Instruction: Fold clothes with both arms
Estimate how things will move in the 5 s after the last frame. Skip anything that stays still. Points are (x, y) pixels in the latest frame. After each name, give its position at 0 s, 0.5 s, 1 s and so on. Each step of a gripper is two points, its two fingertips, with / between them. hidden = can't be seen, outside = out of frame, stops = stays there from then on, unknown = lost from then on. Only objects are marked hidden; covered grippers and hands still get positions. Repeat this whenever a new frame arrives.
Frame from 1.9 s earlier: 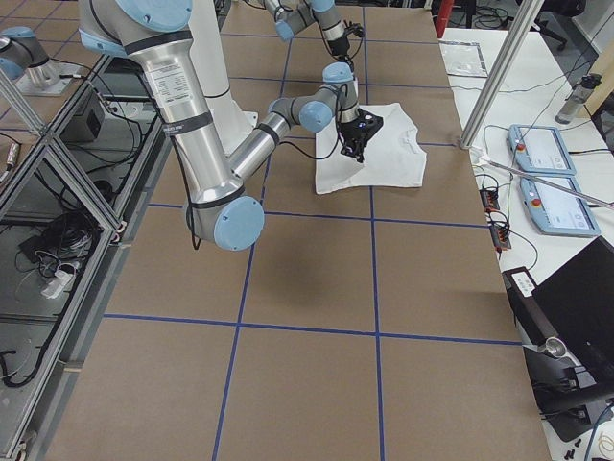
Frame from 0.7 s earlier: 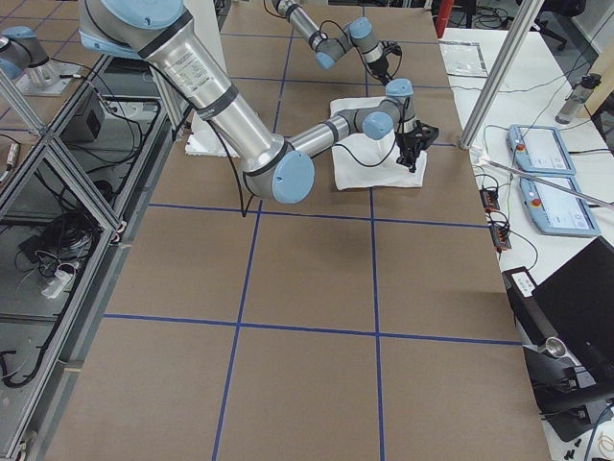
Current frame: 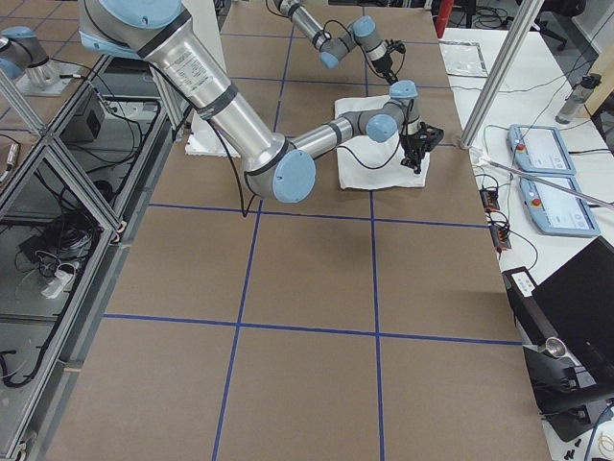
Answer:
white shirt: (381, 144) (383, 144) (384, 144) (384, 144) (384, 144) (384, 144) (384, 144) (374, 147) (348, 156) (322, 165) (304, 171)
robot's left gripper: (398, 93)/(398, 93) (402, 88)/(402, 88) (400, 87)/(402, 89) (399, 86)/(402, 88) (398, 82)/(401, 85) (398, 81)/(401, 84) (397, 81)/(400, 84) (396, 80)/(399, 82) (379, 72)/(382, 73) (348, 72)/(353, 70) (315, 93)/(324, 95)
robot's right gripper: (418, 173)/(417, 173) (418, 175)/(418, 175) (423, 170)/(418, 176) (397, 167)/(386, 178) (366, 172)/(352, 184) (354, 177)/(341, 188) (347, 181)/(343, 184) (329, 181)/(329, 181) (272, 170)/(271, 170) (226, 168)/(223, 170) (277, 159)/(261, 169)

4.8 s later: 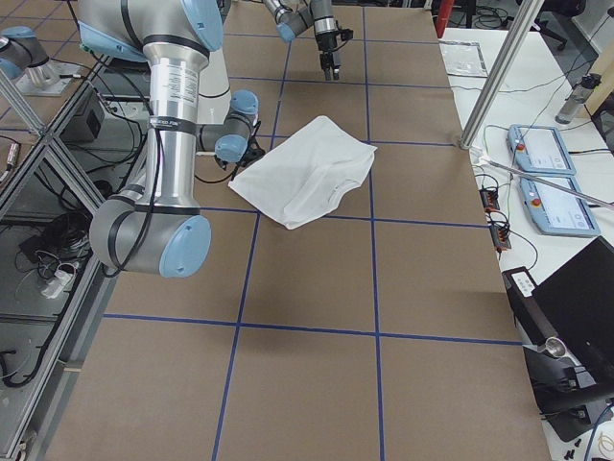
white shirt: (304, 171) (304, 171) (304, 171) (304, 171) (325, 160) (346, 148) (359, 142) stops
robot's left gripper: (324, 86)/(331, 85) (309, 107)/(317, 110) (313, 115)/(320, 118) (317, 121)/(323, 123) (335, 117)/(336, 117) (383, 102)/(383, 102) (414, 106)/(414, 106) (412, 100)/(416, 103) (398, 92)/(402, 94) (395, 88)/(398, 90) (394, 88)/(397, 90)
robot's right gripper: (248, 162)/(236, 169) (329, 157)/(313, 174) (346, 166)/(331, 185) (347, 170)/(332, 188) (347, 172)/(332, 190) (347, 171)/(332, 189) (348, 160)/(334, 179) (341, 142)/(329, 161) (322, 131)/(313, 150) (312, 134)/(310, 149) (309, 138)/(311, 150)

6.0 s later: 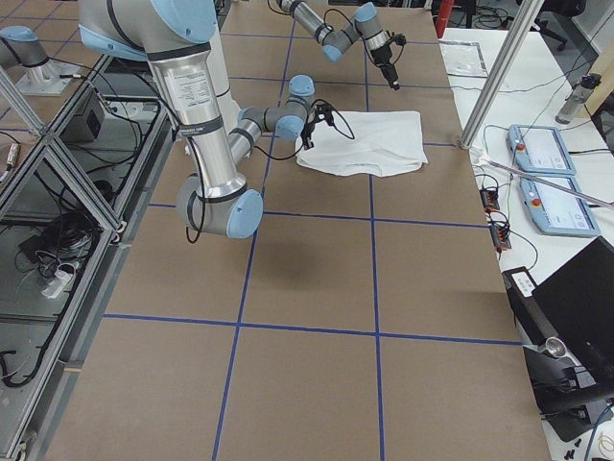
robot's left gripper: (393, 88)/(397, 90) (393, 87)/(397, 89) (392, 87)/(396, 89) (391, 87)/(396, 89) (388, 84)/(391, 85) (386, 82)/(390, 84) (386, 82)/(390, 83) (386, 82)/(389, 83) (386, 81)/(389, 83) (385, 82)/(389, 83) (362, 86)/(367, 86)
robot's right gripper: (307, 149)/(307, 149) (305, 152)/(305, 152) (301, 160)/(301, 161) (300, 149)/(299, 160) (313, 144)/(298, 160) (310, 149)/(292, 160) (311, 152)/(293, 163) (311, 154)/(294, 165) (307, 158)/(300, 162) (304, 157)/(303, 157) (302, 152)/(301, 152)

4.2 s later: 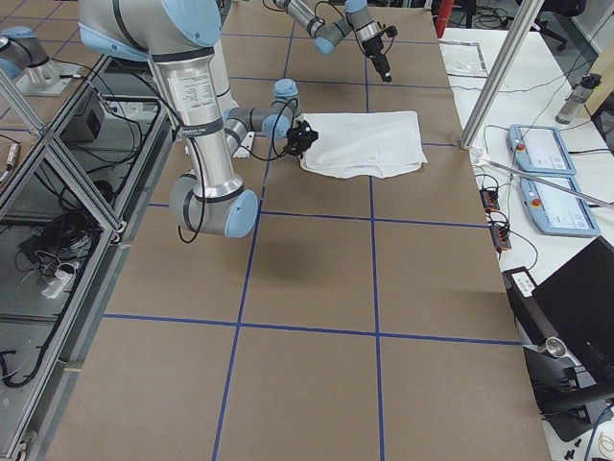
white shirt: (362, 144) (361, 144) (360, 145) (359, 145) (359, 145) (359, 145) (353, 145) (347, 144) (325, 140) (324, 142) (333, 144)
robot's left gripper: (386, 81)/(389, 82) (384, 82)/(388, 83) (348, 88)/(353, 88) (309, 107)/(314, 109) (298, 113)/(303, 116) (292, 117)/(296, 119) (293, 118)/(293, 118) (288, 107)/(288, 107) (272, 90)/(272, 90) (287, 84)/(287, 84) (329, 91)/(329, 91)
robot's right gripper: (304, 159)/(302, 160) (304, 156)/(303, 156) (302, 150)/(301, 151) (299, 149)/(299, 149) (299, 148)/(298, 149) (299, 148)/(298, 148) (299, 148)/(298, 148) (288, 144)/(287, 144) (267, 133)/(266, 133) (281, 129)/(280, 129) (323, 136)/(323, 136)

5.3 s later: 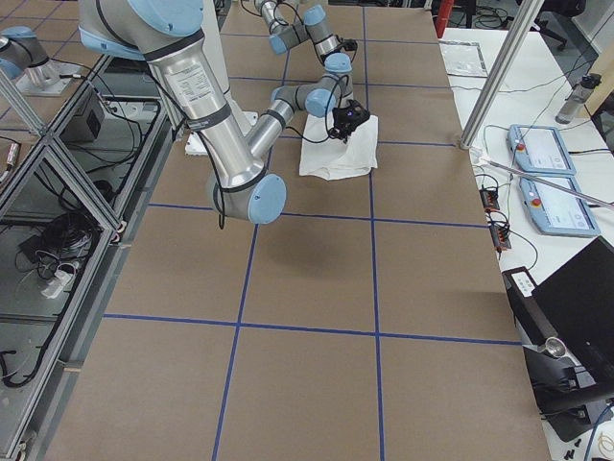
robot's left gripper: (346, 97)/(346, 97) (373, 103)/(375, 104) (379, 95)/(385, 98) (378, 70)/(377, 76) (372, 31)/(366, 38) (368, 3)/(361, 12) (358, 0)/(353, 8) outside/(351, 6) outside/(348, 3) outside outside
robot's right gripper: (344, 142)/(343, 143) (383, 153)/(377, 159) (402, 160)/(389, 176) (396, 193)/(389, 215) (379, 252)/(380, 281) (357, 287)/(361, 319) (342, 298)/(343, 331) (340, 296)/(342, 328) (338, 295)/(340, 328) stops

